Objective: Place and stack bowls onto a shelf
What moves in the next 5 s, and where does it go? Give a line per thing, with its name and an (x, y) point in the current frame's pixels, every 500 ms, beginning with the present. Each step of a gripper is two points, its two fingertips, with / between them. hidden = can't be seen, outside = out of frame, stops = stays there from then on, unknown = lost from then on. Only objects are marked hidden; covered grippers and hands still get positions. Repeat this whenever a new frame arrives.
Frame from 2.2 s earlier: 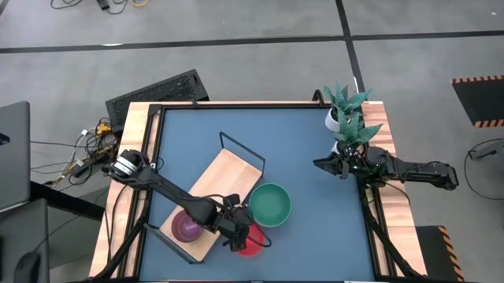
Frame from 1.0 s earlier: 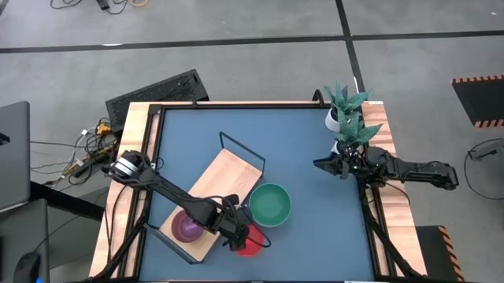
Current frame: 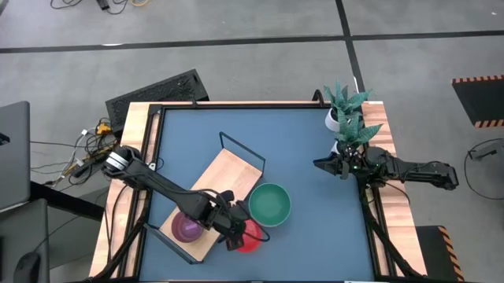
small red bowl: (245, 236) (246, 242) (242, 243) (238, 242) (238, 242) (238, 244) (243, 245) (246, 245) (250, 244) (248, 242) (237, 233)
robot's left gripper: (243, 222)/(243, 222) (247, 231)/(247, 231) (245, 227)/(245, 227) (244, 227)/(244, 235) (245, 224)/(245, 233) (245, 228)/(244, 229) (245, 227)/(245, 227) (245, 226)/(245, 226) (251, 226)/(251, 226) (249, 224)/(249, 224) (244, 221)/(244, 221)

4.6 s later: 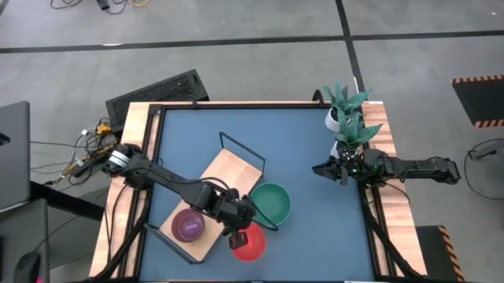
small red bowl: (247, 242) (234, 230) (201, 219) (189, 219) (187, 219) (187, 222) stops
robot's left gripper: (246, 224)/(246, 224) (236, 215)/(236, 215) (193, 198)/(193, 198) (182, 205)/(182, 205) (180, 205)/(180, 205) (182, 207)/(182, 207) (182, 210)/(182, 210) (181, 208)/(183, 214) (213, 214)/(217, 223) (241, 219)/(242, 228) (239, 220)/(239, 229)

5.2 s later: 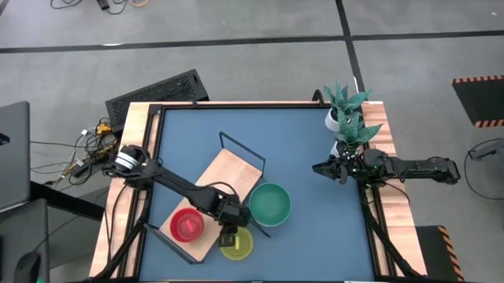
translucent yellow bowl: (236, 243) (241, 244) (228, 238) (197, 223) (187, 221) (184, 223) stops
robot's left gripper: (237, 226)/(237, 230) (243, 230)/(243, 230) (228, 217)/(228, 217) (196, 202)/(196, 202) (183, 208)/(183, 208) (180, 210)/(180, 210) (180, 210)/(181, 211) (184, 205)/(188, 213) (226, 166)/(231, 173) (257, 167)/(262, 175) (260, 174)/(264, 182)

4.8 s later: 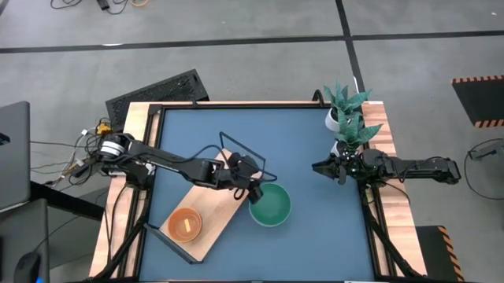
green bowl: (270, 204) (270, 204) (269, 204) (272, 205) (253, 192) (232, 175) (227, 180) stops
robot's left gripper: (259, 172)/(264, 180) (259, 180)/(263, 188) (259, 184)/(261, 188) (266, 185)/(266, 185) (242, 175)/(242, 175) (218, 164)/(218, 164) (214, 172)/(214, 172) (210, 169)/(210, 169) (209, 168)/(212, 170) (214, 160)/(221, 166) (251, 167)/(256, 176)

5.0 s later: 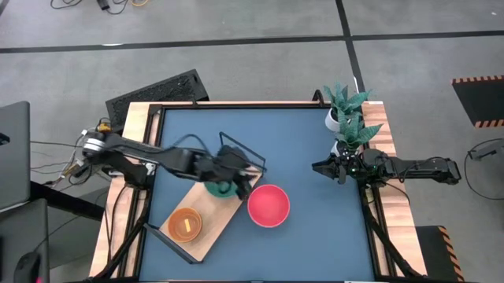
large coral red bowl: (269, 206) (269, 206) (269, 206) (269, 206) (269, 207) (269, 210) (276, 209) (251, 187) (231, 170) (221, 169) (219, 173)
robot's left gripper: (251, 167)/(256, 176) (270, 181)/(273, 191) (261, 184)/(265, 193) (259, 185)/(262, 195) (261, 188)/(263, 193) (263, 190)/(263, 190) (270, 190)/(270, 190) (246, 170)/(246, 170) (215, 148)/(215, 148) (209, 157)/(209, 157) (208, 160)/(208, 160)

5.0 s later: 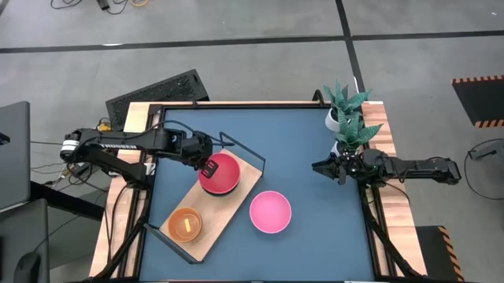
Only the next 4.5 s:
robot's left gripper: (208, 160)/(208, 160) (208, 158)/(208, 158) (209, 158)/(209, 158) (209, 160)/(209, 160) (207, 159)/(212, 163) (239, 155)/(244, 161) (268, 185)/(272, 193) (272, 190)/(274, 199) (265, 193)/(267, 201) (266, 192)/(268, 196)

